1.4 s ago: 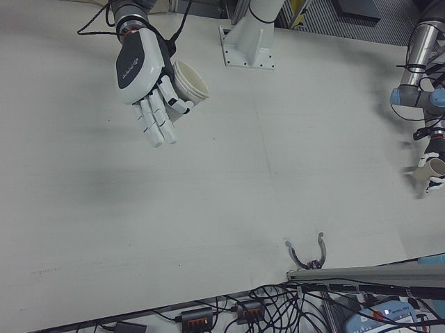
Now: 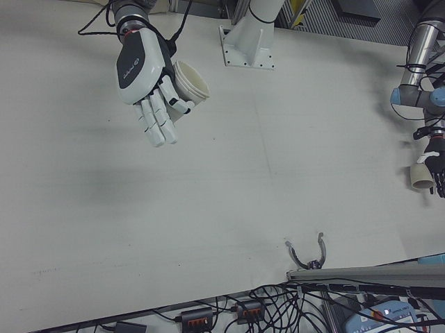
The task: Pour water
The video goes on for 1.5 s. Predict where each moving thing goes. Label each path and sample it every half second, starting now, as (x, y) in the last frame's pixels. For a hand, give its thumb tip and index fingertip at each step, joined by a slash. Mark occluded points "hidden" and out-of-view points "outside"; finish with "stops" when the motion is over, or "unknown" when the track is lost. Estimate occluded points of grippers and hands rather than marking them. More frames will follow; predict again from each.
white plastic cup: (184, 89) (181, 89) (158, 116) (139, 139)
left robot hand: (193, 105)/(173, 142) (189, 104)/(168, 143) (163, 133)/(138, 172) (141, 157)/(113, 196)
right robot hand: (418, 162)/(432, 194) (419, 156)/(435, 193) (421, 153)/(437, 190) (422, 151)/(439, 188)

